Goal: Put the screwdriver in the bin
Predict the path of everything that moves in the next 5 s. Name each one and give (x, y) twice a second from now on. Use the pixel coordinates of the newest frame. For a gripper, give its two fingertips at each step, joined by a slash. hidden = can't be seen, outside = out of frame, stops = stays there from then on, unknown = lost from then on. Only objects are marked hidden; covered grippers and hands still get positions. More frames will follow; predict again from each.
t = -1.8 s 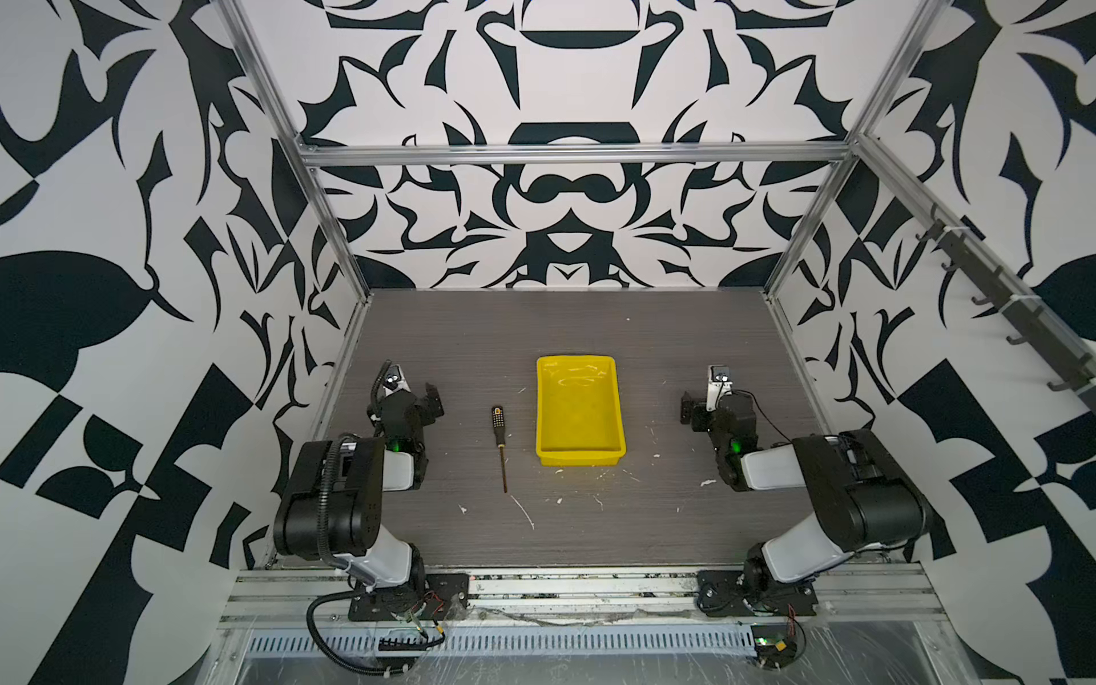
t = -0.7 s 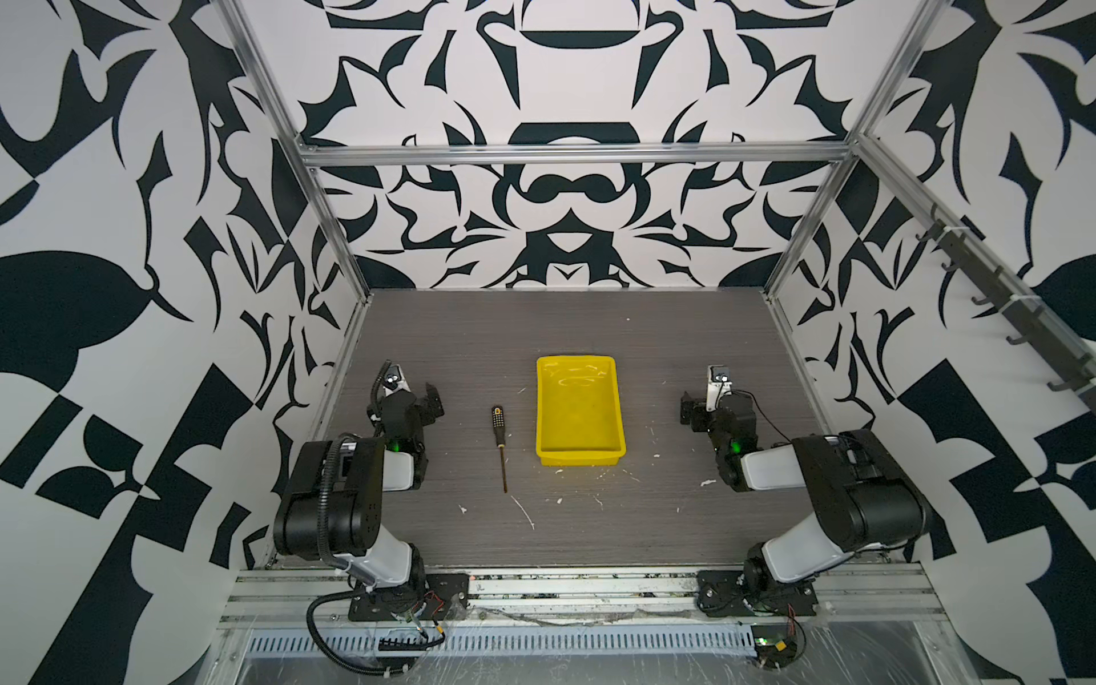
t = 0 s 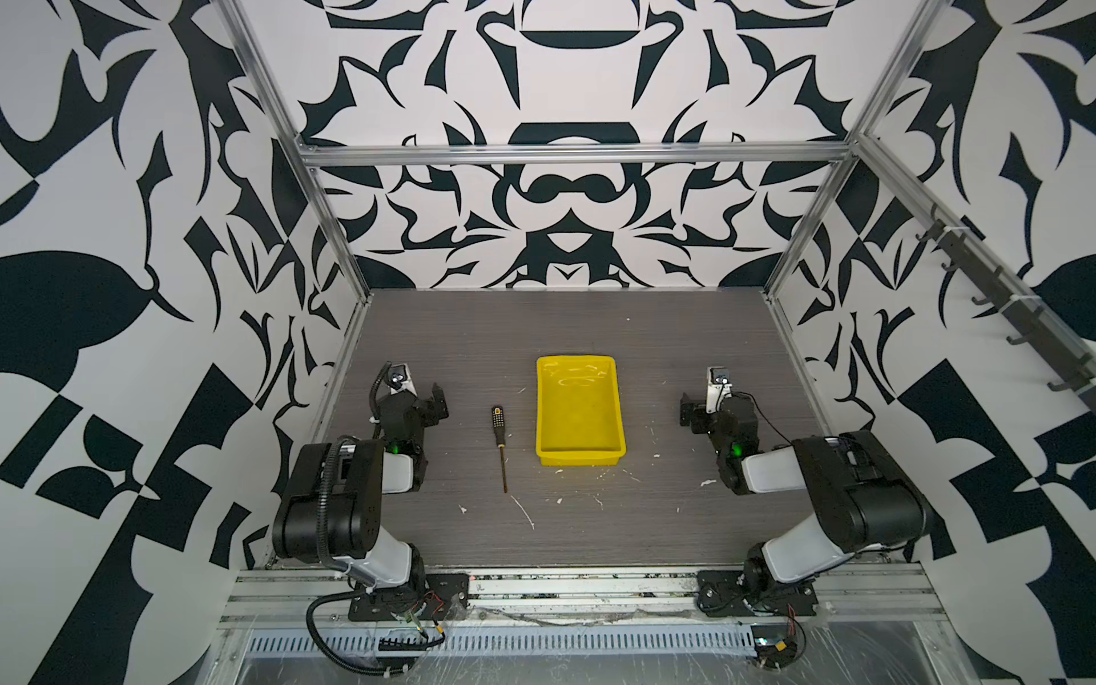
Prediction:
black-handled screwdriver: (500, 442) (500, 442) (500, 442) (500, 442) (500, 442) (500, 442) (500, 442) (503, 441) (496, 440) (504, 431) (524, 417)
left gripper: (389, 384)/(435, 382) (393, 384)/(427, 378) (399, 388)/(429, 381) (396, 393)/(424, 386) (436, 406)/(466, 401) (475, 421)/(505, 419) (487, 426)/(513, 426) (491, 423)/(507, 422) (484, 423)/(498, 420) (493, 414)/(506, 411) (514, 401)/(528, 398)
right gripper: (685, 392)/(733, 390) (713, 394)/(749, 397) (718, 401)/(749, 402) stops

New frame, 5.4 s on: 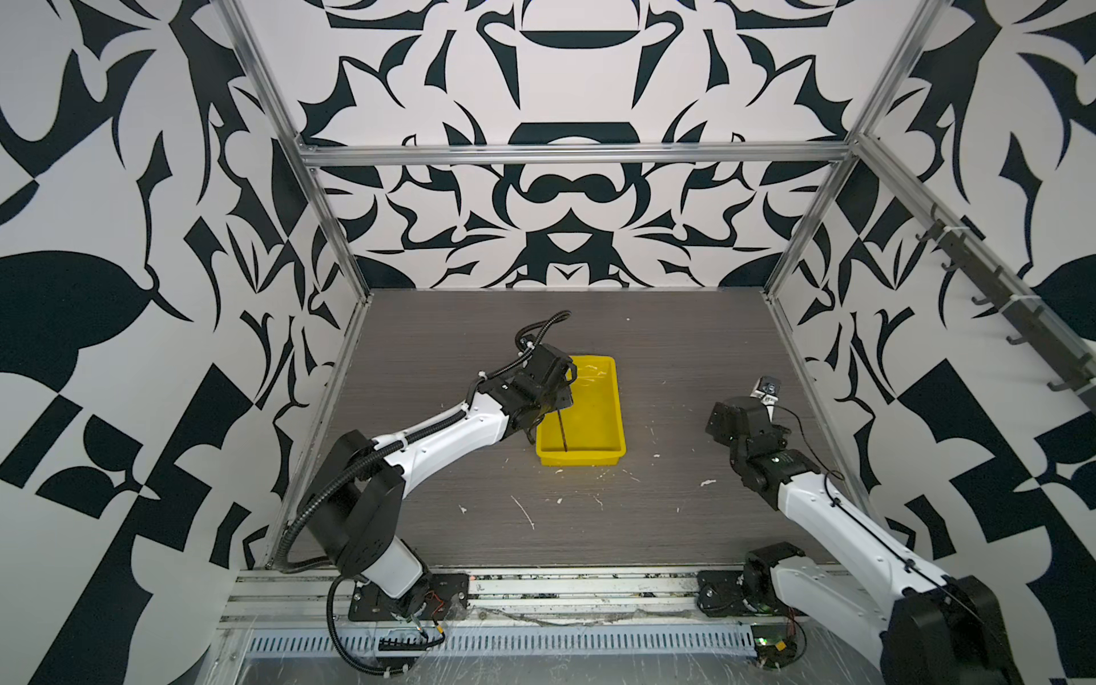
left gripper: (550, 387)/(563, 385) (550, 390)/(563, 389) (546, 391)/(567, 390) (509, 406)/(539, 403) (452, 432)/(482, 426) (433, 437)/(467, 431) (432, 438)/(467, 432) (431, 438)/(466, 433) (432, 439)/(467, 435) (435, 440)/(470, 437) (442, 440)/(476, 438)
right gripper: (716, 402)/(747, 404) (716, 402)/(747, 404) (716, 402)/(747, 404) (714, 402)/(745, 404) (708, 404)/(739, 406) (701, 406)/(734, 408) (705, 391)/(743, 397) (703, 374)/(752, 380) (693, 368)/(748, 370) (690, 370)/(744, 372) (688, 385)/(742, 387)

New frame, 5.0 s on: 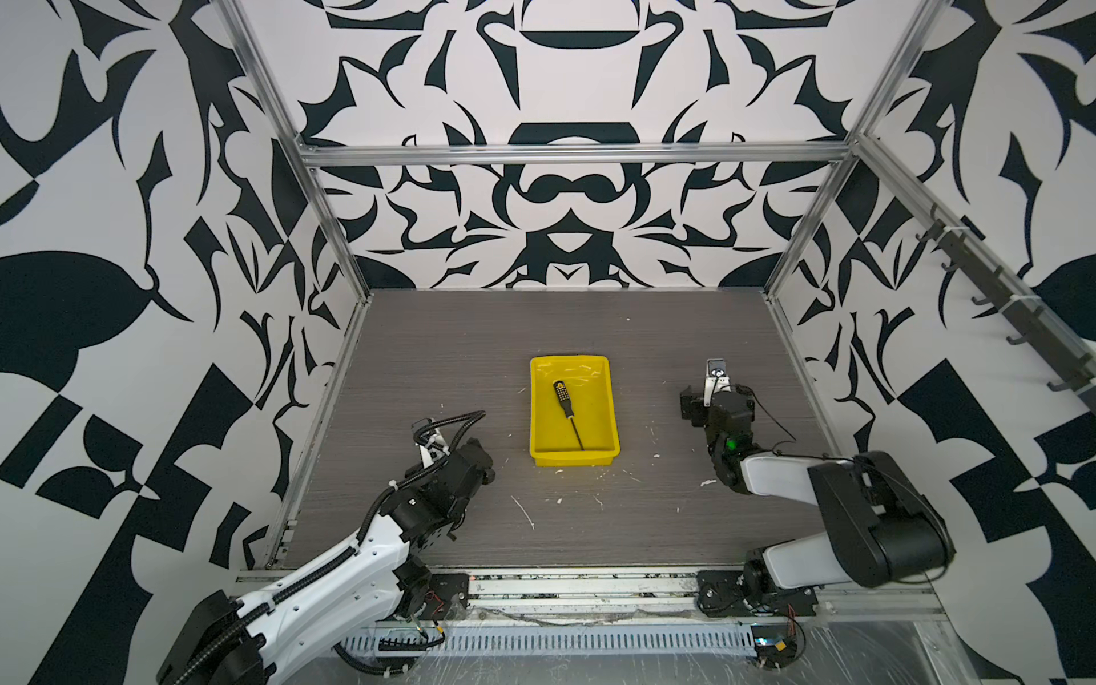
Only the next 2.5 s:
left gripper: (442, 440)/(476, 438) (439, 419)/(482, 417) (402, 391)/(461, 389) (388, 393)/(435, 387) (391, 384)/(437, 382) (391, 384)/(437, 382)

